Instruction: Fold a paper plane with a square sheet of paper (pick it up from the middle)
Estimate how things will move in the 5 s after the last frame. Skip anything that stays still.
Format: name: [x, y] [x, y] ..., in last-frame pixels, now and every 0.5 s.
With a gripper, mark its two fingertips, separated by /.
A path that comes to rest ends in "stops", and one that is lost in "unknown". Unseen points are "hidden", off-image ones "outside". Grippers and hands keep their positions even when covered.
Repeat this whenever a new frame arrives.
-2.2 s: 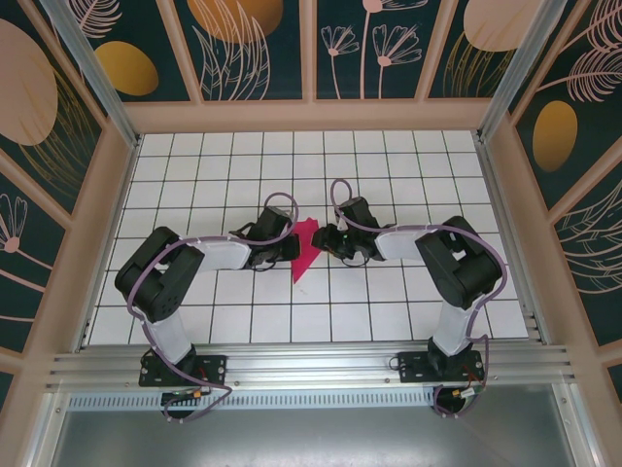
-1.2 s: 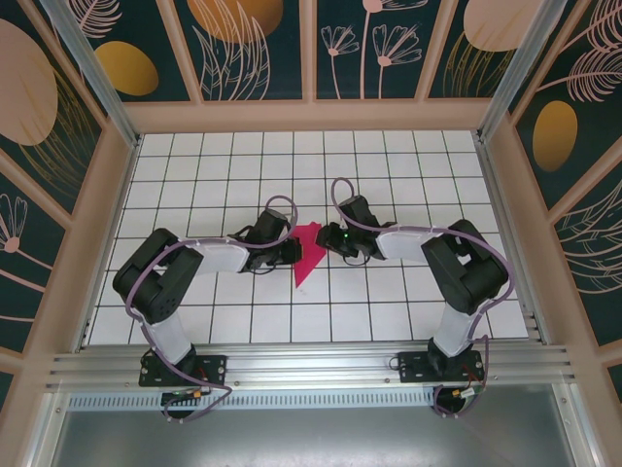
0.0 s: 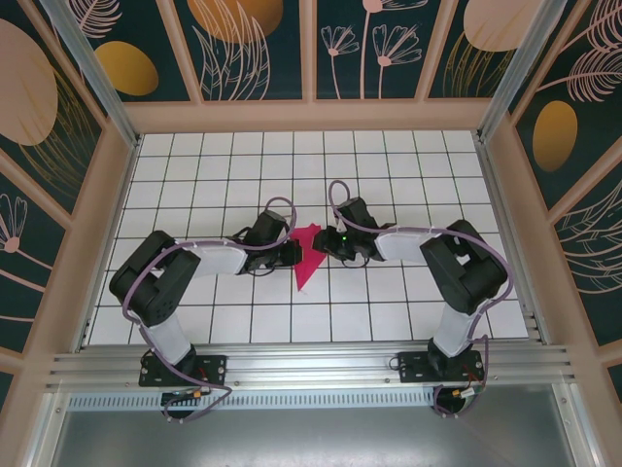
red folded paper: [307, 251] [307, 251] [307, 251] [306, 252] [305, 252] [306, 253] [319, 253] [331, 252] [344, 252] [320, 264] [314, 263]
robot's left gripper: [300, 255]/[300, 255] [299, 240]/[299, 240] [295, 250]/[295, 250] [296, 251]/[296, 251] [296, 251]/[296, 251] [298, 253]/[298, 253] [299, 256]/[300, 256] [294, 244]/[296, 243] [250, 225]/[257, 223] [219, 230]/[226, 226] [231, 236]/[239, 232]
robot's right gripper: [315, 246]/[324, 249] [322, 248]/[332, 251] [320, 247]/[330, 251] [317, 249]/[327, 253] [313, 247]/[322, 251] [309, 247]/[317, 251] [307, 249]/[311, 250] [313, 245]/[314, 246] [343, 228]/[344, 228] [316, 257]/[321, 255] [287, 255]/[309, 249]

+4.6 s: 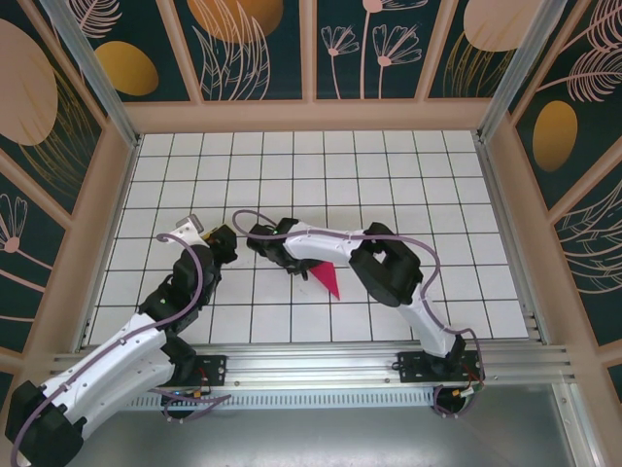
red folded paper: [317, 266] [314, 263] [313, 263] [315, 262] [317, 262] [316, 261] [317, 261] [318, 256] stops
robot's left gripper: [218, 230]/[226, 226] [235, 237]/[244, 233] [271, 253]/[282, 249] [282, 258]/[293, 253] [284, 261]/[297, 255] [294, 265]/[307, 258] [311, 264]/[319, 259] [316, 260]/[316, 260] stops
robot's right gripper: [309, 260]/[318, 256] [292, 250]/[311, 247] [327, 268]/[328, 268] [328, 269]/[329, 269] [332, 274]/[333, 274] [332, 274]/[332, 274] [332, 273]/[332, 274] [333, 269]/[339, 271] [326, 281]/[338, 275] [327, 281]/[337, 273] [323, 276]/[330, 269]

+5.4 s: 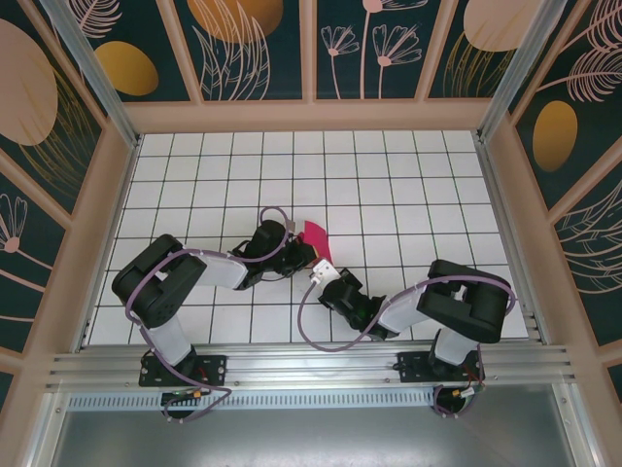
red folded paper: [318, 251] [317, 252] [322, 253] [326, 254] [324, 255] [321, 257] [316, 257] [311, 256] stops
robot's left gripper: [317, 256]/[317, 256] [303, 250]/[315, 241] [287, 239]/[302, 229] [296, 245]/[308, 237] [301, 245]/[310, 238] [299, 245]/[308, 238] [281, 242]/[290, 234] [272, 241]/[282, 233] [274, 243]/[284, 236] [279, 245]/[287, 239] [300, 248]/[305, 244]
robot's right gripper: [327, 271]/[327, 271] [325, 273]/[326, 272] [328, 271]/[329, 271] [331, 271]/[332, 271] [329, 274]/[330, 274] [327, 275]/[327, 275] [308, 272]/[308, 272] [309, 276]/[309, 276] [312, 273]/[312, 273] [315, 271]/[316, 271] [316, 270]/[317, 270]

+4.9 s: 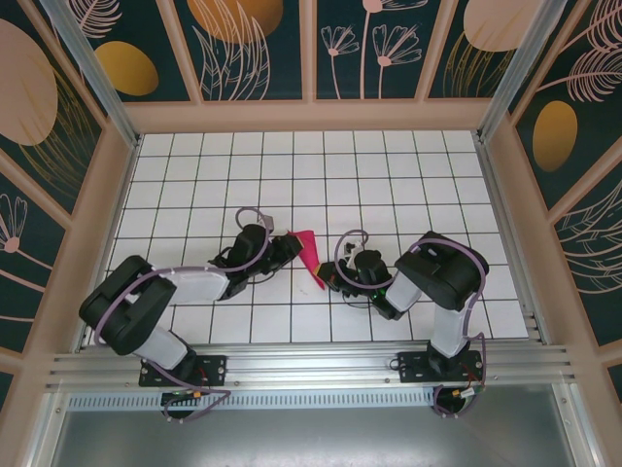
robot's left gripper: [296, 248]/[301, 244] [308, 250]/[313, 246] [311, 251]/[315, 247] [310, 250]/[316, 245] [310, 243]/[318, 237] [312, 252]/[320, 246] stops

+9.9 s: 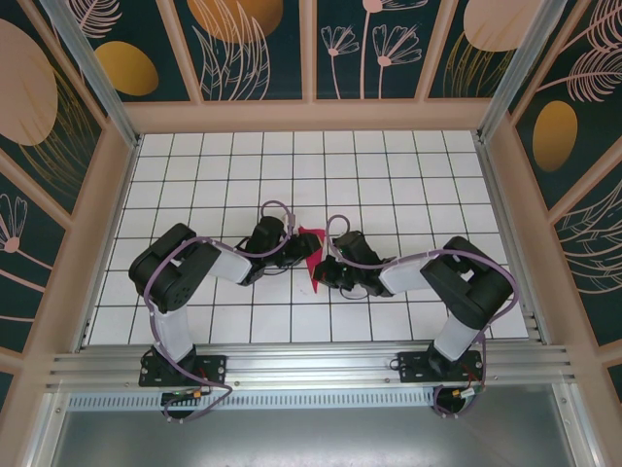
robot's left gripper: [313, 249]/[321, 244] [315, 247]/[323, 241] [312, 241]/[321, 236] [307, 233]/[317, 228] [295, 221]/[305, 216] [291, 229]/[296, 227] [308, 243]/[308, 243] [312, 244]/[312, 244] [310, 239]/[310, 239] [302, 226]/[302, 226] [293, 212]/[293, 212]

